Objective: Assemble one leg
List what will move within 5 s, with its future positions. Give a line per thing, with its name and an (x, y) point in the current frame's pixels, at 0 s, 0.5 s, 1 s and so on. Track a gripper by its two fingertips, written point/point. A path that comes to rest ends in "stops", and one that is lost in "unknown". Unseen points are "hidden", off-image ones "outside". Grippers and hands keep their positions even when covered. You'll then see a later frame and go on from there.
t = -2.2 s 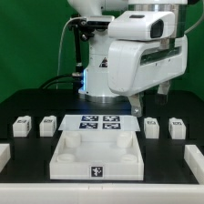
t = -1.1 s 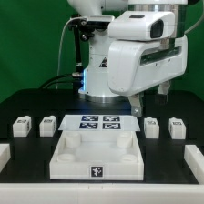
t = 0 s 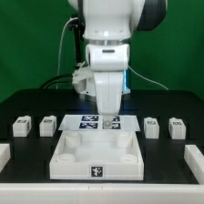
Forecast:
white square tabletop: (97, 154) (97, 154) (97, 155) (97, 157) (97, 157) (121, 161) (147, 165) stops
robot gripper: (108, 128)/(108, 115) (100, 144)/(101, 132) (98, 146)/(99, 138) (98, 143)/(98, 140) (98, 143)/(98, 140) (118, 146)/(118, 143) (142, 150)/(141, 147) (145, 152)/(143, 146) (145, 155)/(141, 143) (144, 150)/(140, 136) (152, 128)/(153, 115)

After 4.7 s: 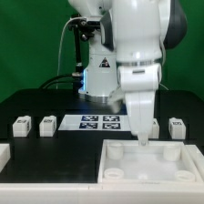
white table leg with tags: (177, 128) (177, 128) (177, 128) (177, 128) (177, 128) (177, 128) (177, 128) (178, 128) (180, 128) (180, 126) (180, 112)
robot gripper: (143, 146)/(140, 132) (158, 117)/(163, 104) (151, 116)/(181, 106) (154, 117)/(189, 110) (160, 119)/(196, 115) (166, 121)/(202, 119) (164, 126)/(199, 126) (164, 130)/(194, 131) (172, 131)/(187, 131) (172, 128)/(188, 128) (169, 113)/(189, 111)

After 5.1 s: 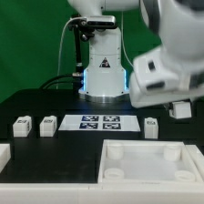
white table leg with tags: (180, 110) (176, 98) (182, 95) (197, 90) (195, 101) (193, 119) (191, 140) (187, 149) (187, 148) (188, 148) (189, 149)
robot gripper: (169, 110)/(189, 107) (164, 97)/(188, 93) (168, 92)/(195, 86) (182, 88)/(202, 84) (180, 98)/(202, 95) (178, 116)/(202, 113) (176, 138)/(202, 135) (171, 144)/(201, 140) (172, 144)/(201, 140) (173, 144)/(202, 140) (173, 144)/(202, 141)

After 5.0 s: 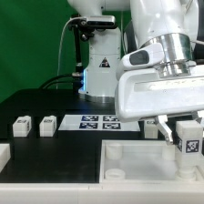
white table leg with tags: (189, 149) (189, 149) (188, 150) (188, 153) (190, 154) stops
robot gripper: (173, 144)/(202, 141) (173, 144)/(202, 141) (173, 146)/(202, 142) (173, 149)/(202, 144) (175, 150)/(202, 146) (173, 151)/(202, 146) (166, 153)/(202, 146) (166, 138)/(202, 133) (169, 135)/(202, 129) (168, 143)/(202, 133) (170, 152)/(202, 142)

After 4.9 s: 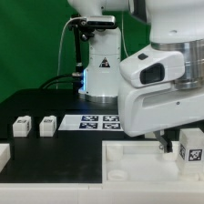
robot gripper: (169, 152)/(202, 141) (176, 149)/(202, 144) (173, 146)/(202, 149) (179, 142)/(200, 152) (185, 139)/(202, 157) (181, 142)/(202, 157) (176, 145)/(202, 152) (172, 148)/(202, 146) (176, 144)/(201, 150) (181, 142)/(201, 153) (180, 144)/(202, 156)

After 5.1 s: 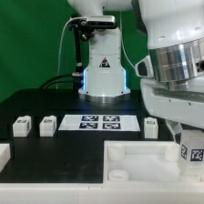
robot gripper: (178, 144)/(202, 156) (173, 148)/(202, 151) (174, 149)/(202, 144) (178, 147)/(202, 148) (176, 145)/(198, 154) (174, 145)/(202, 154) (170, 146)/(202, 151) (174, 150)/(202, 145) (178, 149)/(202, 147) (179, 145)/(202, 152) (183, 141)/(202, 155)

